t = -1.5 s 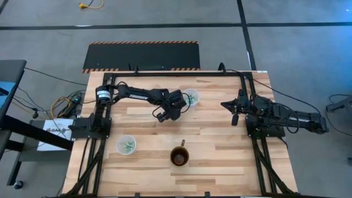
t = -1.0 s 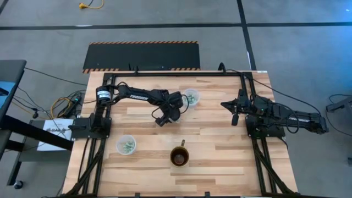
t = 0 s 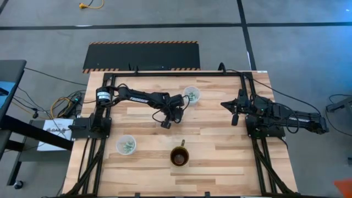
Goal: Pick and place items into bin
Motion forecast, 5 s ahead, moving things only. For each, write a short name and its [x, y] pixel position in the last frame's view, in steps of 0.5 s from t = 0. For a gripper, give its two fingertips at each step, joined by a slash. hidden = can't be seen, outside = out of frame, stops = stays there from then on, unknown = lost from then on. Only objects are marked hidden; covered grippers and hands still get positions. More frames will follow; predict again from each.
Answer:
robot's left gripper: [175, 118]/[175, 119] [176, 119]/[176, 119] [190, 97]/[190, 97] [192, 93]/[192, 93] [191, 92]/[191, 94] [187, 96]/[187, 100] [182, 99]/[181, 100] [190, 93]/[190, 94] [193, 89]/[194, 90] [192, 89]/[193, 90] [191, 88]/[191, 88]

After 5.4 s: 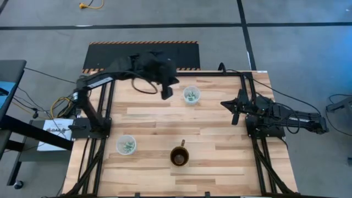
robot's left gripper: [179, 82]/[179, 82] [153, 82]/[153, 82] [132, 90]/[132, 90] [118, 92]/[118, 92] [117, 91]/[117, 92] [127, 97]/[127, 97] [132, 100]/[132, 100] [137, 103]/[137, 103] stops
robot's right gripper: [221, 103]/[221, 103] [234, 101]/[234, 101] [248, 101]/[248, 101] [247, 101]/[247, 101] [245, 101]/[245, 101] [238, 104]/[238, 104] [233, 107]/[233, 107] [220, 114]/[220, 114] stops

